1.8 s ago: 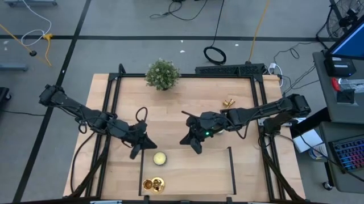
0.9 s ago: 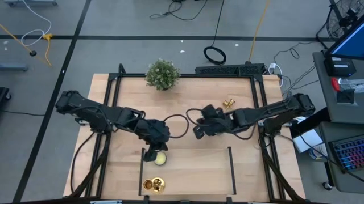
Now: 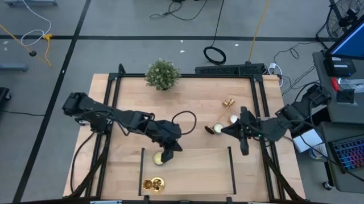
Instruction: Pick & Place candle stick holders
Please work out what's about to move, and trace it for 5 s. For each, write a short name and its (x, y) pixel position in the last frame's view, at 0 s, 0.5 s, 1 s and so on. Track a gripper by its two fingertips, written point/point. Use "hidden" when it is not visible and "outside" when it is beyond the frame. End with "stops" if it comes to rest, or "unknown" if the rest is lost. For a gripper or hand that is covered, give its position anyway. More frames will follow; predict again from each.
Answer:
yellow candle in glass: (159, 159) (159, 159) (159, 159) hidden (156, 160) (155, 160) (155, 160) (153, 161) stops
robot's left gripper: (182, 151)/(182, 151) (174, 156)/(174, 156) (171, 156)/(171, 156) (169, 157)/(169, 157) (166, 158)/(166, 158) (166, 158)/(166, 158) (165, 159)/(165, 159) (167, 158)/(167, 158) (156, 149)/(156, 149) (141, 165)/(141, 165) (143, 163)/(143, 163)
robot's right gripper: (221, 131)/(221, 131) (219, 134)/(219, 134) (218, 133)/(218, 133) (217, 132)/(217, 132) (217, 131)/(217, 131) (217, 131)/(217, 131) (217, 131)/(217, 131) (216, 131)/(216, 131) (216, 131)/(216, 131) (216, 131)/(216, 131) (215, 128)/(215, 128)

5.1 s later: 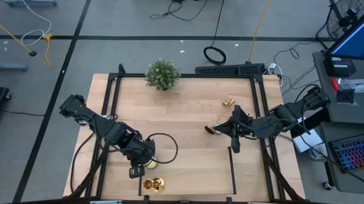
robot's left gripper: (143, 163)/(143, 163) (145, 163)/(145, 163) (153, 163)/(153, 163) (155, 161)/(155, 161) (154, 161)/(154, 161) (154, 161)/(154, 161) (155, 162)/(155, 162) (157, 163)/(157, 163) (158, 161)/(158, 161) (148, 152)/(148, 152) (145, 162)/(145, 162)

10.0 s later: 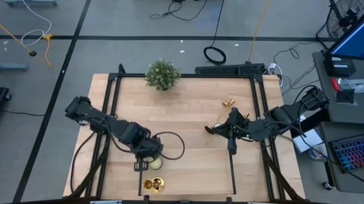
robot's left gripper: (143, 154)/(143, 154) (151, 124)/(151, 124) (153, 123)/(153, 123) (150, 129)/(150, 129) (145, 140)/(145, 140) (141, 157)/(141, 157) (147, 173)/(147, 173) (148, 170)/(148, 170) (149, 165)/(149, 165) (149, 137)/(149, 137) (152, 120)/(152, 120)
robot's right gripper: (212, 130)/(212, 130) (208, 125)/(208, 125) (207, 118)/(207, 118) (204, 118)/(204, 118) (203, 122)/(203, 122) (203, 122)/(203, 122) (203, 122)/(203, 122) (203, 122)/(203, 122) (202, 123)/(202, 123) (202, 119)/(202, 119) (205, 103)/(205, 103)

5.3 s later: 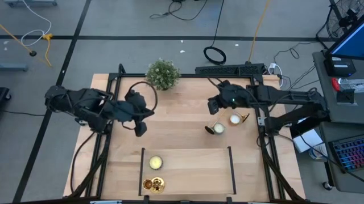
robot's left gripper: (155, 113)/(155, 113) (156, 108)/(156, 108) (156, 106)/(156, 106) (156, 106)/(156, 106) (158, 107)/(158, 107) (160, 111)/(160, 111) (159, 110)/(159, 110) stops
robot's right gripper: (209, 99)/(209, 99) (217, 106)/(217, 106) (211, 116)/(211, 116) (217, 110)/(217, 110) (231, 105)/(231, 105) (227, 112)/(228, 111) (223, 114)/(230, 114) (221, 114)/(229, 115) (218, 113)/(225, 114) (219, 113)/(223, 113) (218, 115)/(221, 115)

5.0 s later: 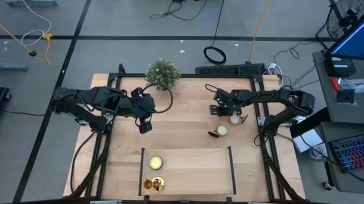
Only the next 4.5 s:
tall gold candlestick holder: (219, 118) (214, 117) (204, 104) (205, 99) (211, 118) (216, 151) (222, 174) (225, 178) (226, 177) (229, 180)
pale green candle in glass: (222, 131) (230, 129) stops
robot's left gripper: (156, 111)/(156, 111) (155, 111)/(155, 111) (155, 111)/(155, 111) (154, 111)/(154, 111) (146, 107)/(146, 107) (136, 104)/(136, 104) (140, 110)/(140, 110) (142, 114)/(142, 114) stops
robot's right gripper: (218, 115)/(221, 115) (211, 114)/(211, 114) (197, 96)/(198, 96) (198, 84)/(198, 84) (207, 114)/(207, 114) (208, 149)/(209, 149) (219, 175)/(219, 174) (220, 177)/(220, 177) (221, 176)/(221, 175) (224, 179)/(224, 178)

